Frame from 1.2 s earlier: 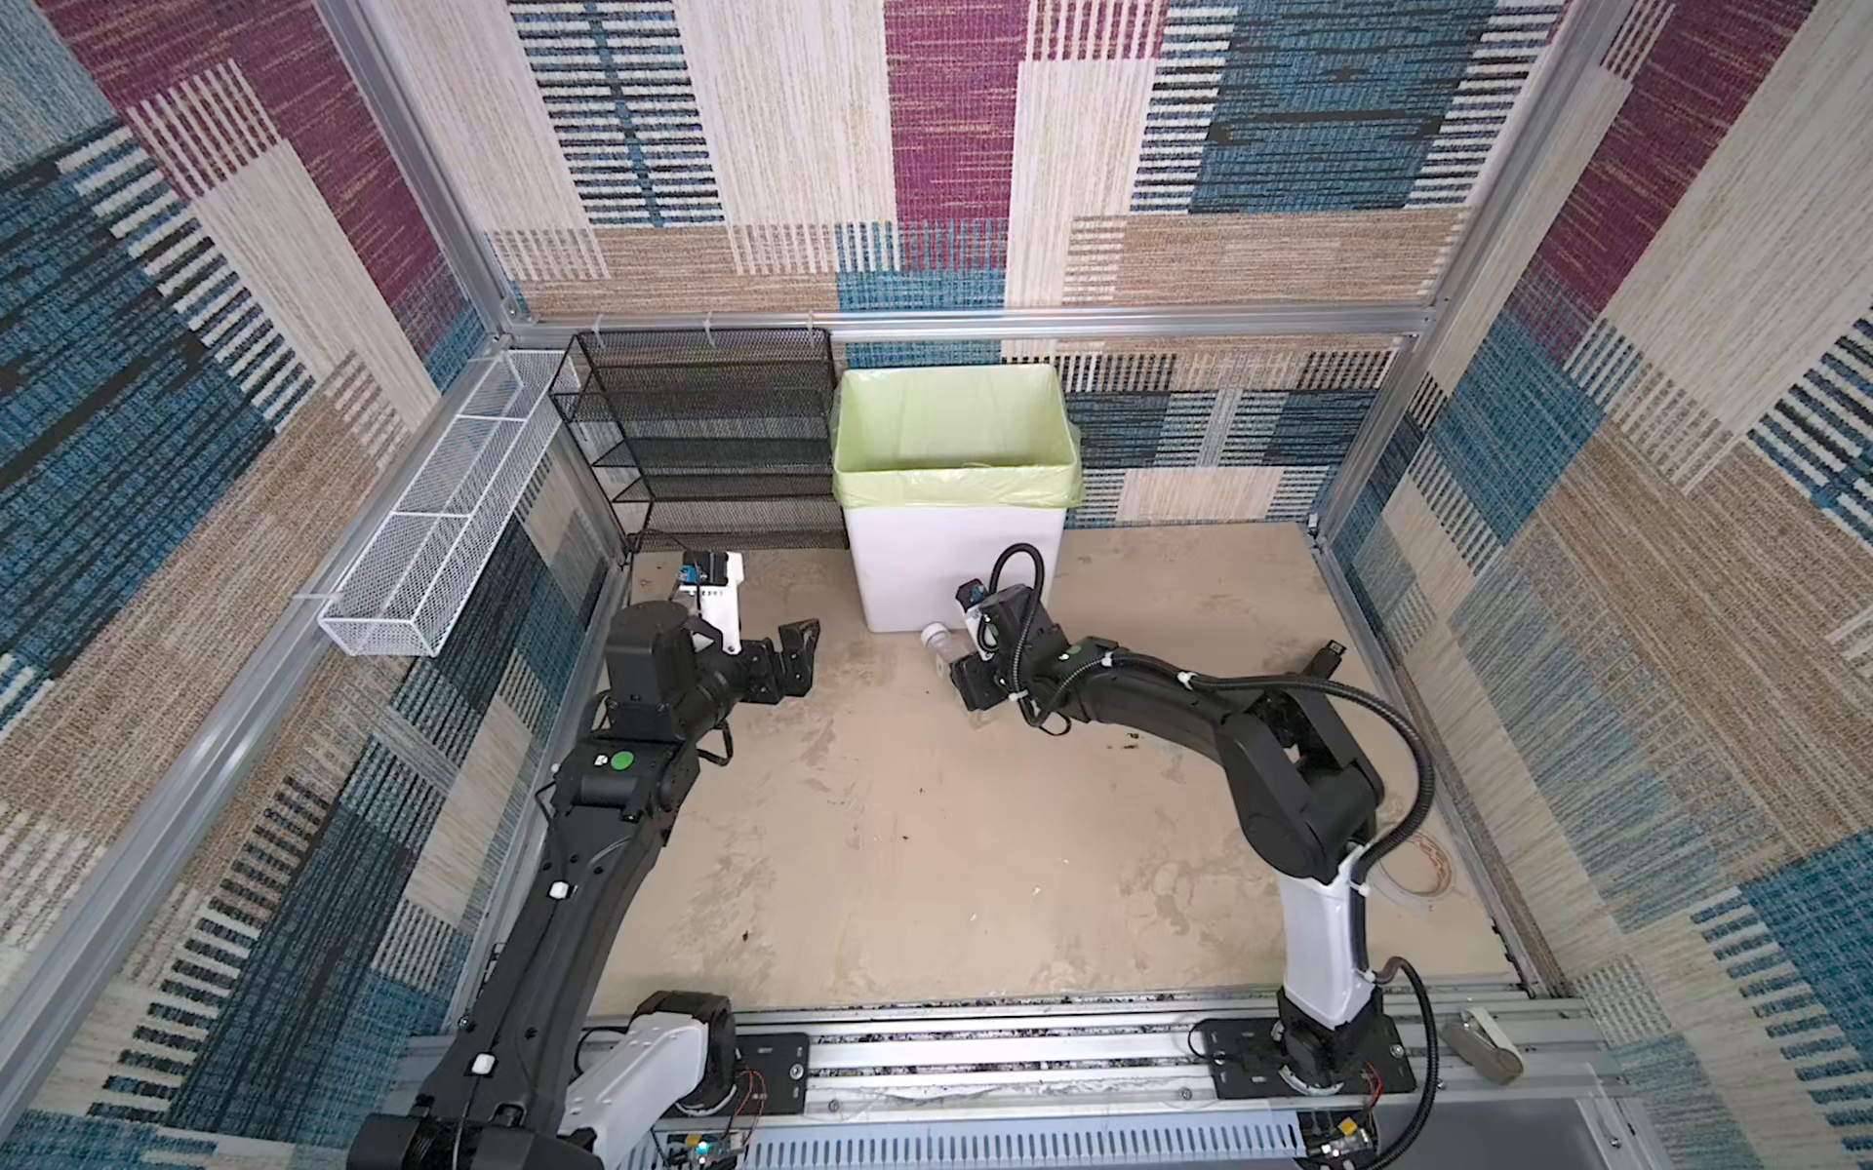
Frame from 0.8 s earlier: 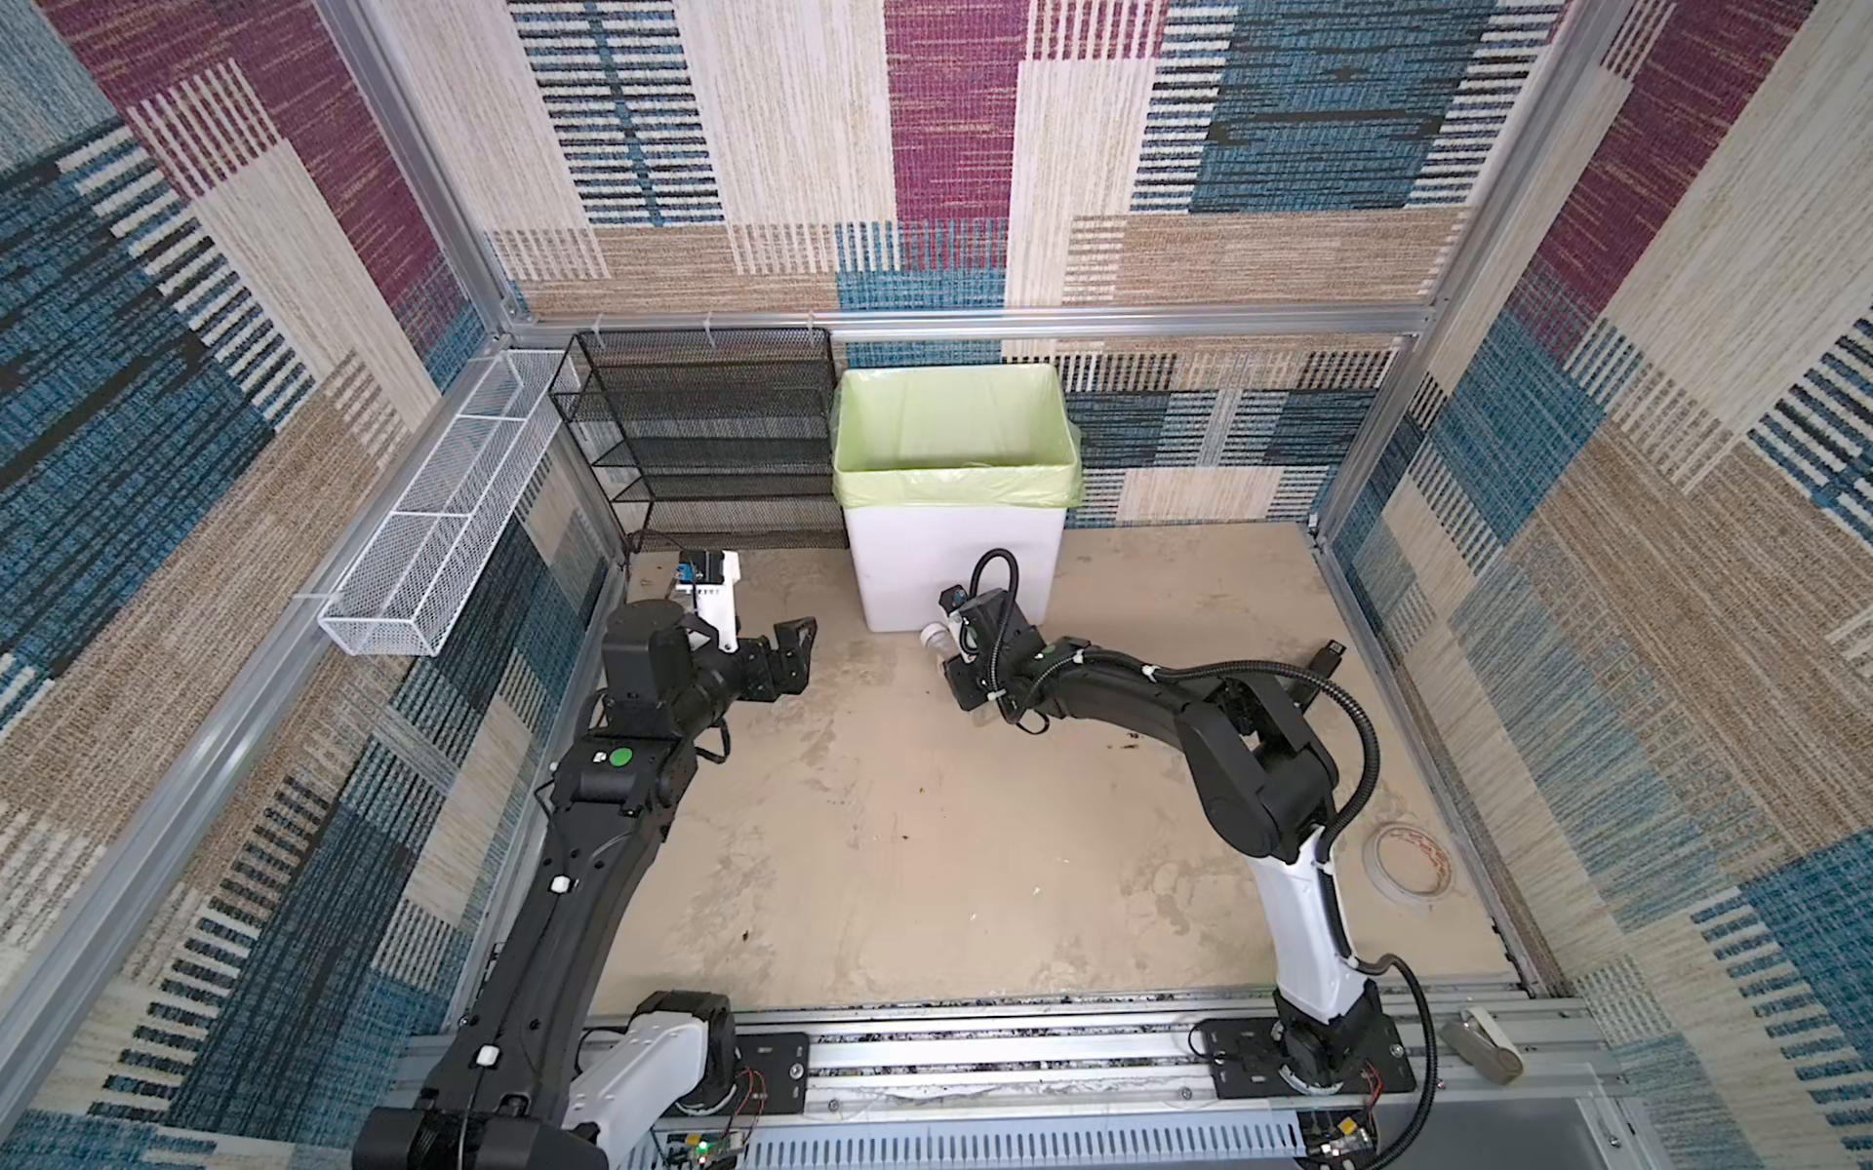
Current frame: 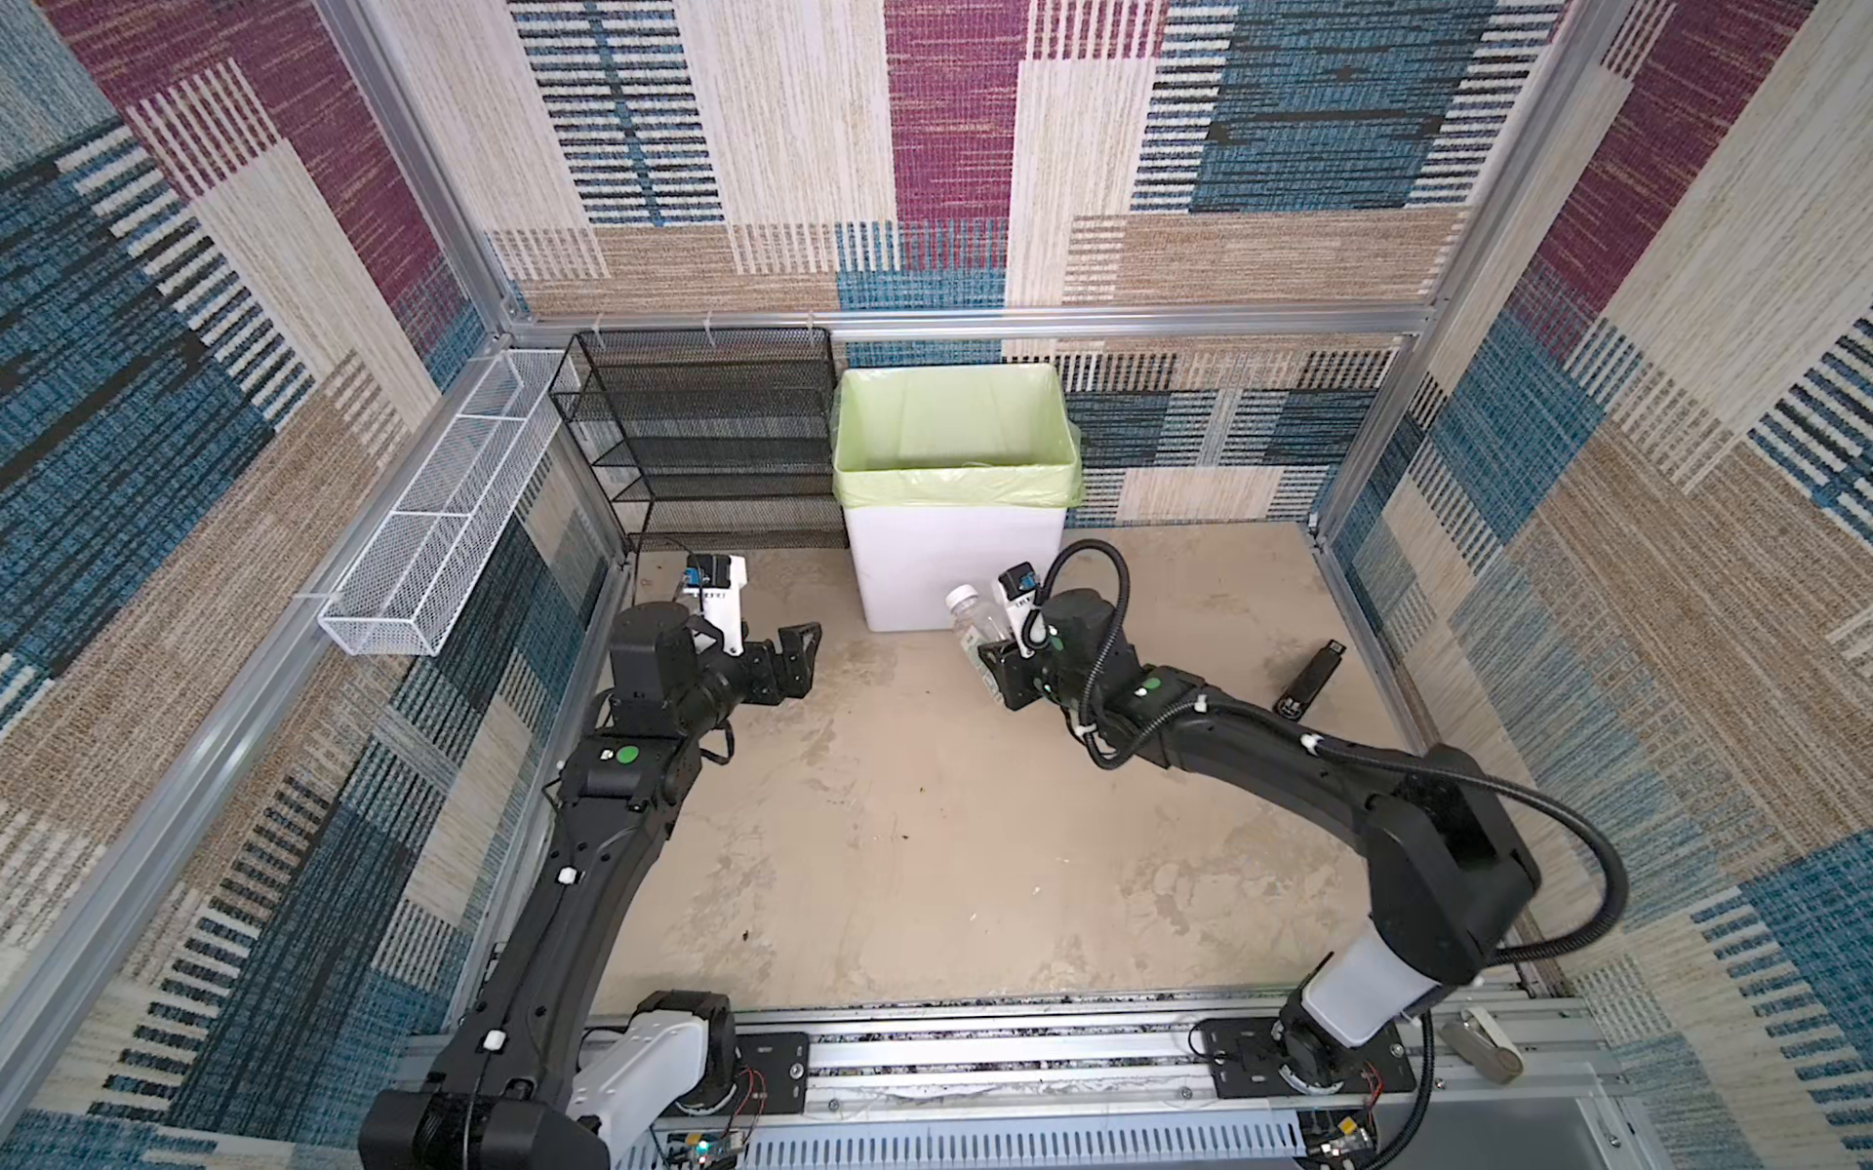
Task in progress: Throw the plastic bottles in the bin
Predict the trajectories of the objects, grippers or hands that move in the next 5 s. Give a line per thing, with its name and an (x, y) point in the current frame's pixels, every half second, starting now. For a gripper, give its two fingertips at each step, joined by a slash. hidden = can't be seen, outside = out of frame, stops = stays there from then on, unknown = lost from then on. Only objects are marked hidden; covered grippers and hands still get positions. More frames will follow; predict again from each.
clear bottle with white cap: (986, 632) (1118, 556) (1156, 345) hidden hidden hidden hidden hidden hidden hidden hidden
clear bottle with orange cap and label: hidden (1042, 664) (1042, 664) (1042, 664) (1042, 664) (1042, 665) (1034, 676) (992, 714) (952, 729) (933, 731) (930, 715)
left gripper: (811, 682)/(819, 626) (811, 690)/(822, 632) (811, 690)/(822, 629) (806, 690)/(820, 626) (812, 690)/(824, 628) (839, 701)/(852, 645) (864, 733)/(873, 687) (900, 742)/(911, 698) (945, 749)/(948, 706) (953, 751)/(945, 710) (950, 731)/(941, 692)
right gripper: (980, 652)/(1010, 632) (1109, 576)/(1162, 567) (1135, 366)/(1203, 374) (1033, 409)/(1035, 348) (1125, 566)/(1120, 513) (1128, 630)/(1127, 593) (1094, 670)/(1086, 638) (1082, 715)/(1068, 683) (1093, 708)/(1078, 676) (1099, 711)/(1085, 676) (1108, 713)/(1093, 677)

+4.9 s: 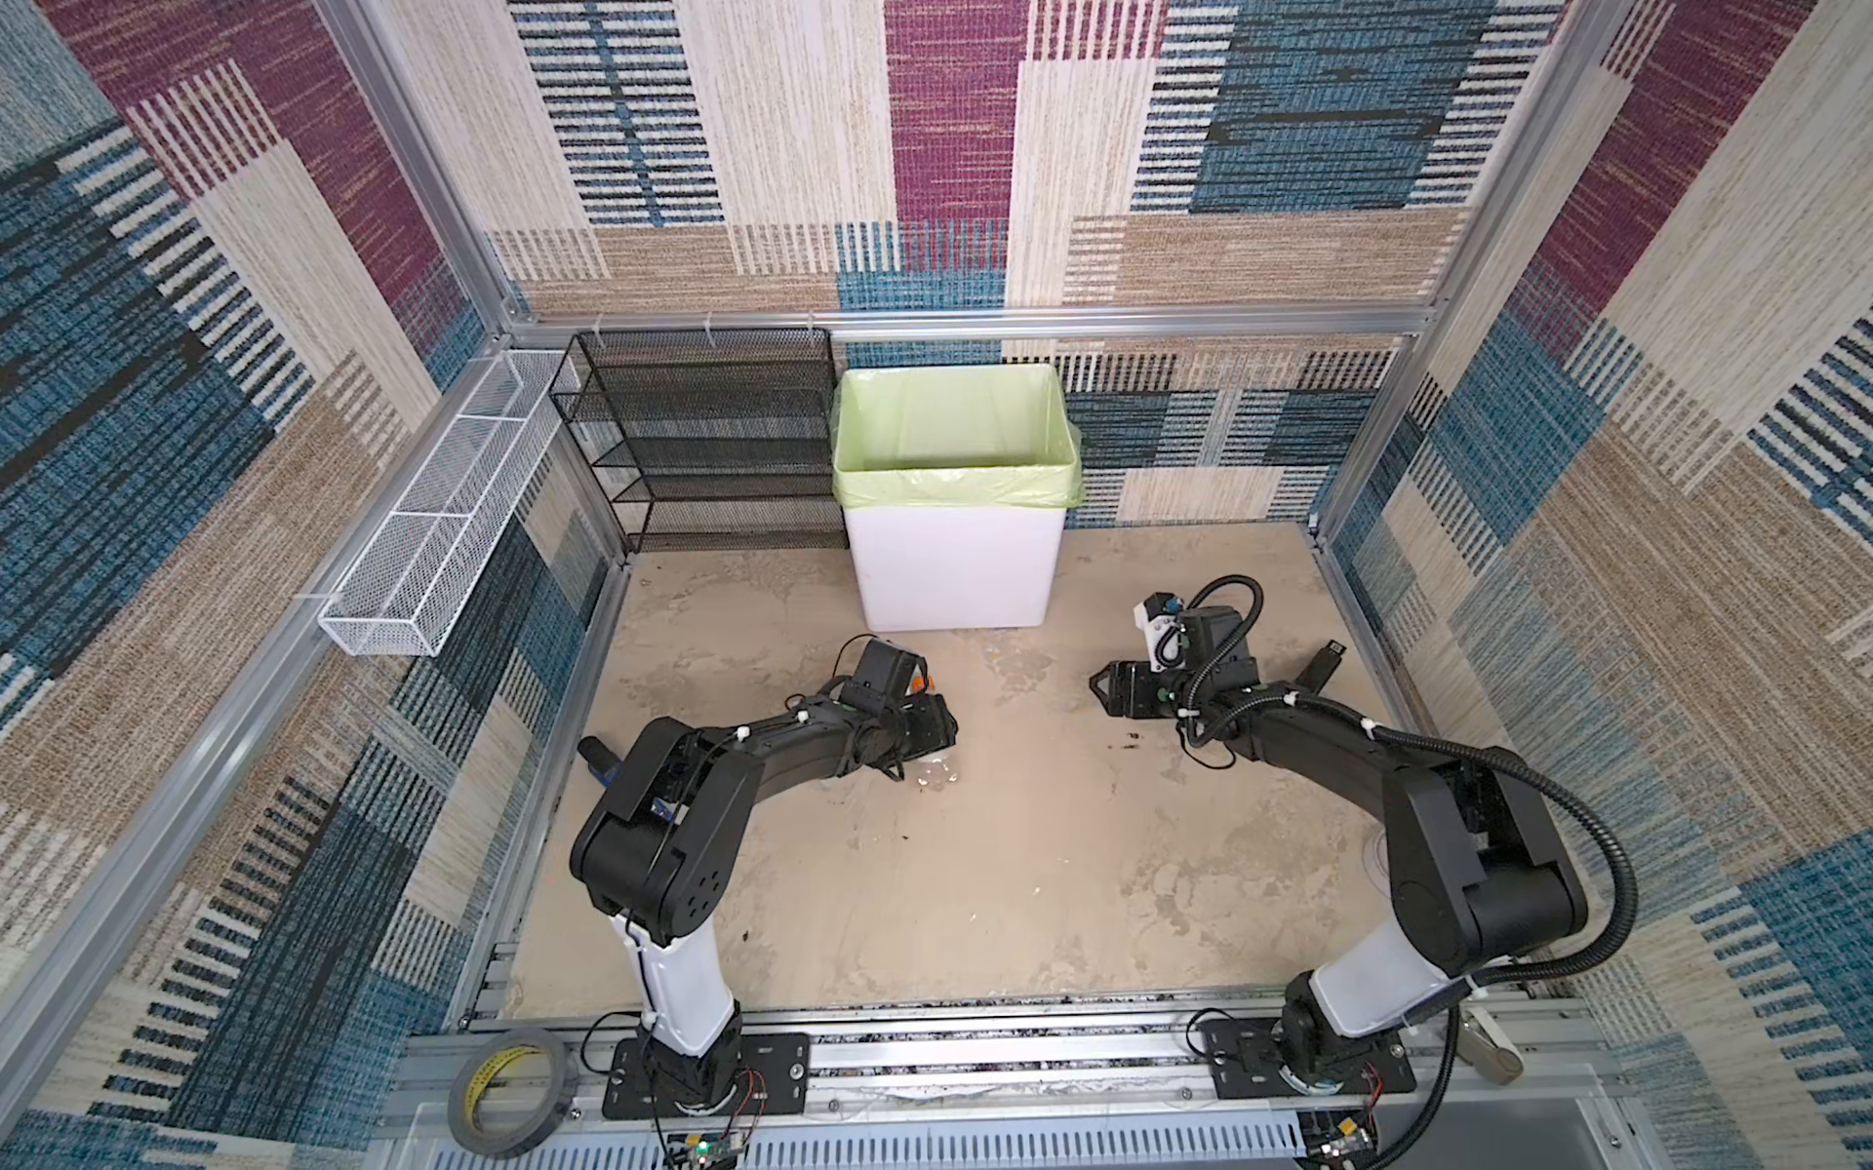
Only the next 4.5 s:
clear bottle with orange cap and label: (931, 731) (930, 649) (929, 567) (928, 486) (933, 474) (938, 463) stops
left gripper: (948, 749)/(945, 708) (959, 660)/(924, 630) (970, 571)/(902, 552) (980, 483)/(881, 474) (931, 547)/(865, 518) (882, 612)/(850, 562) (827, 670)/(798, 625) (774, 697)/(678, 718) (770, 705)/(685, 718) (778, 696)/(702, 702)
right gripper: (1106, 714)/(1092, 679) (1113, 711)/(1098, 673) (1120, 708)/(1105, 667) (1127, 705)/(1112, 661) (1133, 710)/(1120, 662) (1139, 715)/(1129, 663) (1161, 722)/(1160, 666) (1221, 731)/(1245, 677) (1224, 734)/(1248, 681) (1209, 734)/(1223, 676)

